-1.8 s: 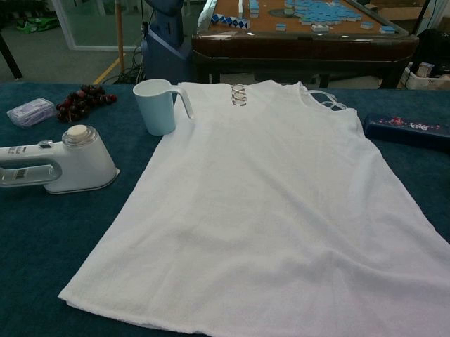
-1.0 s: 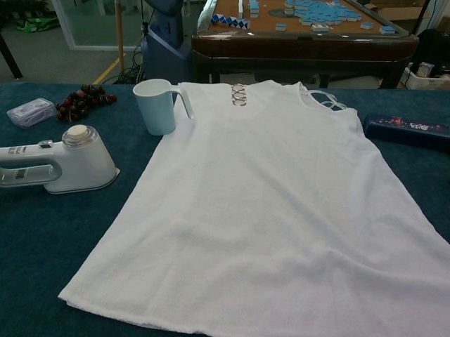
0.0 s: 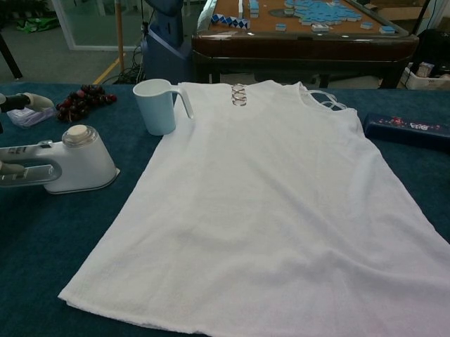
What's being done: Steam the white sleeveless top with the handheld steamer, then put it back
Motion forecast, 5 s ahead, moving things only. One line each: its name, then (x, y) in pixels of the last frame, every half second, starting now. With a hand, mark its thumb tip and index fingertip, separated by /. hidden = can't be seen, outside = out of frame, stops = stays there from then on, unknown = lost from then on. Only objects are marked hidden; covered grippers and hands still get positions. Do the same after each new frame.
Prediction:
white handheld steamer: (60, 162) (60, 162) (61, 160) (62, 158) (63, 157) (65, 154) (74, 143) (95, 133) (125, 143) (149, 161) (168, 169)
left robot hand: (25, 170)/(53, 106) (27, 171)/(46, 128) (35, 168)/(46, 137) (41, 164)/(46, 141) (49, 163)/(50, 142) (56, 160)/(54, 141) (63, 152)/(62, 130) (85, 143)/(86, 117) (116, 145)/(118, 118) (141, 156)/(147, 134) (162, 164)/(166, 140)
right robot hand: outside outside outside outside outside outside outside (414, 179)/(393, 128) (352, 256)/(311, 201) (355, 298)/(310, 241) (361, 310)/(313, 250)

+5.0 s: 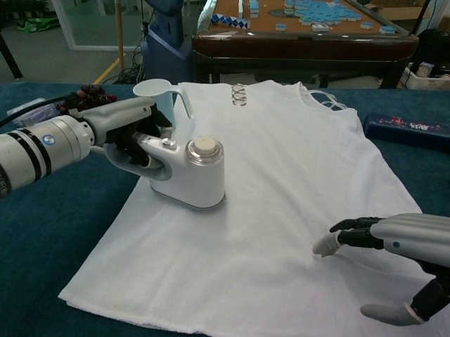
white handheld steamer: (168, 169) (169, 173) (150, 170) (178, 182) (184, 169) (187, 172) (203, 184) (205, 183) (199, 178) (197, 176) (185, 175)
left robot hand: (162, 164)/(166, 140) (165, 168)/(169, 144) (143, 167)/(147, 145) (172, 178)/(177, 153) (179, 165)/(182, 142) (181, 168)/(184, 146) (195, 179)/(199, 156) (198, 179)/(202, 156) (193, 175)/(196, 153) (191, 173)/(194, 152) (180, 171)/(183, 151)
right robot hand: (361, 310)/(313, 250) (364, 319)/(314, 260) (362, 322)/(313, 261) (366, 325)/(315, 263) (366, 326)/(315, 264) (365, 328)/(314, 266) (367, 333)/(314, 269) (367, 334)/(314, 270) (369, 333)/(315, 260) (372, 333)/(317, 247) (372, 335)/(315, 248)

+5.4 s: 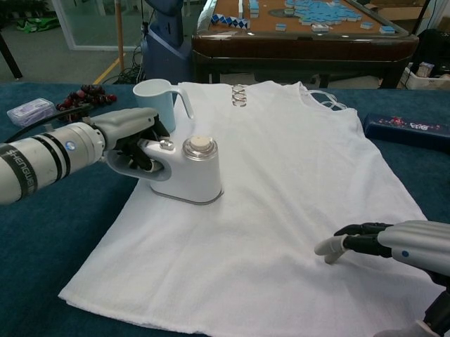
white handheld steamer: (167, 169) (192, 175) (187, 174) (177, 171) (199, 176) (141, 128) (74, 128) (65, 148) (64, 159) (59, 163) (59, 163)
left robot hand: (161, 166)/(165, 146) (187, 171)/(189, 150) (181, 170)/(184, 150) (170, 168)/(173, 149) (193, 172)/(196, 151) (135, 131)/(139, 110) (67, 134)/(70, 113) (54, 152)/(58, 130) (53, 165)/(69, 133) (39, 173)/(60, 117) (19, 167)/(37, 104)
right robot hand: (373, 336)/(315, 251) (378, 336)/(320, 250) (374, 331)/(317, 244) (368, 329)/(311, 241) (375, 326)/(319, 237) (373, 286)/(316, 197) (385, 280)/(323, 186) (389, 281)/(327, 188) (390, 277)/(330, 185) (392, 268)/(333, 178) (408, 239)/(350, 150)

